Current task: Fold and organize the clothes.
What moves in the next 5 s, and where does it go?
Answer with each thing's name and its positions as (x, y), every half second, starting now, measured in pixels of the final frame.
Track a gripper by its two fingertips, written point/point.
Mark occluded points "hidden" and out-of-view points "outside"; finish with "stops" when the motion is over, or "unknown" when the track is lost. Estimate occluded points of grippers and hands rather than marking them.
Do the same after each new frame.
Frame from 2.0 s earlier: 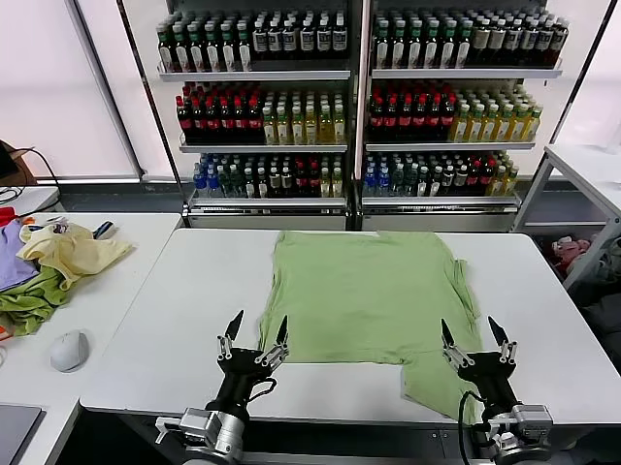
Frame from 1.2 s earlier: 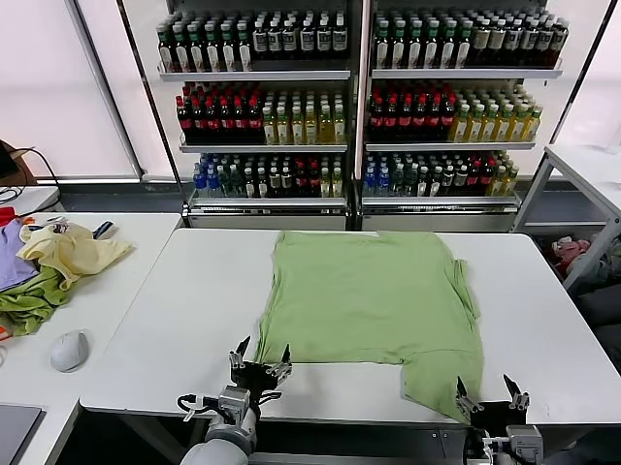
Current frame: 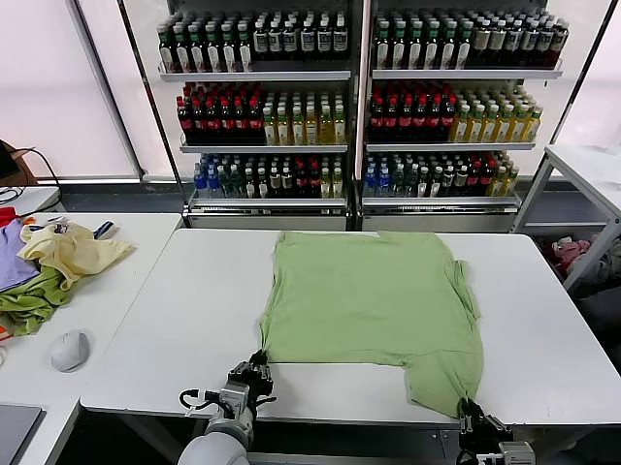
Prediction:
light green polo shirt: (374, 306) (374, 304) (372, 295) (370, 284) (369, 278) (368, 277) (369, 278) (369, 279) (369, 281) (368, 298) (360, 322)
robot's left gripper: (262, 353)/(267, 354) (263, 345)/(265, 345) (264, 318)/(266, 318) (272, 297)/(274, 297) (276, 287)/(278, 288) (259, 289)/(277, 292) (254, 300)/(288, 303) (268, 307)/(287, 309) (273, 314)/(275, 314) (258, 336)/(261, 336) (241, 362)/(252, 363)
robot's right gripper: (466, 409)/(462, 409) (468, 364)/(465, 364) (471, 321)/(468, 321) (475, 288)/(472, 288) (464, 275)/(459, 276) (483, 286)/(456, 289) (490, 316)/(456, 318) (473, 328)/(460, 329) (468, 336)/(465, 336) (469, 356)/(466, 356) (479, 356)/(461, 359)

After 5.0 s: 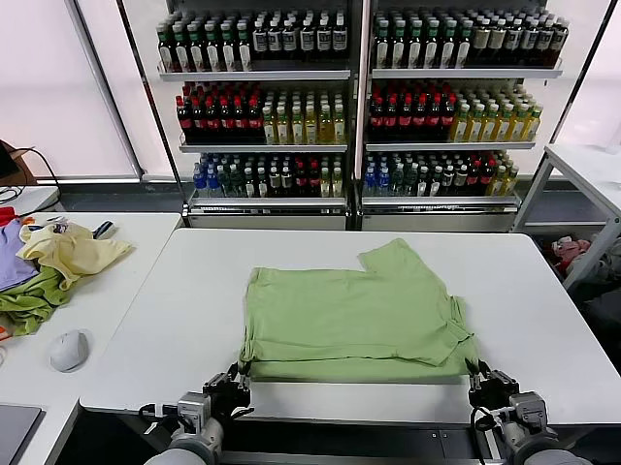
light green polo shirt: (360, 322) (358, 322) (357, 322) (357, 322) (357, 321) (355, 320) (354, 319) (355, 321) (357, 325) (354, 332) (351, 339)
robot's left gripper: (241, 362)/(252, 363) (219, 334)/(253, 338) (228, 293)/(264, 294) (243, 270)/(276, 271) (243, 273)/(274, 274) (253, 283)/(270, 283) (261, 284)/(263, 283) (262, 278)/(264, 278) (259, 292)/(261, 293) (258, 316)/(266, 317) (237, 319)/(266, 322)
robot's right gripper: (479, 356)/(461, 359) (480, 309)/(440, 315) (447, 272)/(413, 278) (434, 256)/(403, 259) (421, 256)/(392, 257) (408, 266)/(394, 266) (402, 263)/(399, 263) (412, 253)/(409, 253) (426, 275)/(423, 275) (441, 306)/(429, 307) (458, 314)/(422, 318)

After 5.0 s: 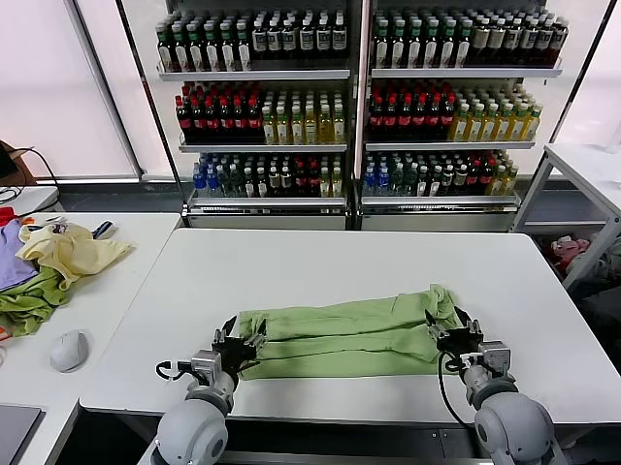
light green polo shirt: (351, 339) (345, 338) (340, 336) (278, 332) (285, 328) (308, 328) (312, 332) (312, 332) (312, 332) (312, 332) (279, 324)
robot's left gripper: (237, 319)/(266, 322) (235, 339)/(265, 338) (240, 339)/(247, 338) (177, 316)/(180, 316) (207, 287)/(210, 287) (288, 289)/(291, 288) (335, 300)/(352, 297) (300, 303)/(335, 298) (244, 315)/(281, 313) (253, 329)/(284, 329) (268, 328)/(277, 327)

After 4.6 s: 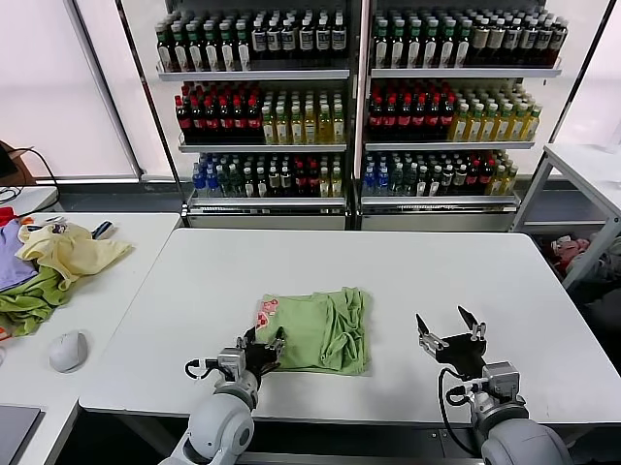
light green polo shirt: (312, 332) (271, 322) (229, 312) (198, 305) (208, 308) (270, 317) (284, 319) (285, 318) (288, 316) (320, 308) (348, 303)
robot's left gripper: (256, 329)/(283, 330) (269, 325)/(275, 325) (245, 311)/(248, 310) (155, 268)/(158, 267) (227, 284)/(230, 284) (310, 297)/(319, 299) (288, 284)/(318, 285) (220, 291)/(258, 289) (207, 303)/(246, 300) (206, 308)/(246, 305) (204, 314)/(245, 313)
robot's right gripper: (458, 312)/(416, 320) (460, 311)/(418, 320) (457, 308)/(416, 316) (447, 299)/(406, 306) (443, 296)/(402, 303) (442, 292)/(400, 299) (411, 292)/(372, 298) (362, 309)/(327, 312) (344, 318)/(322, 319) (364, 304)/(358, 305) (416, 279)/(401, 282)

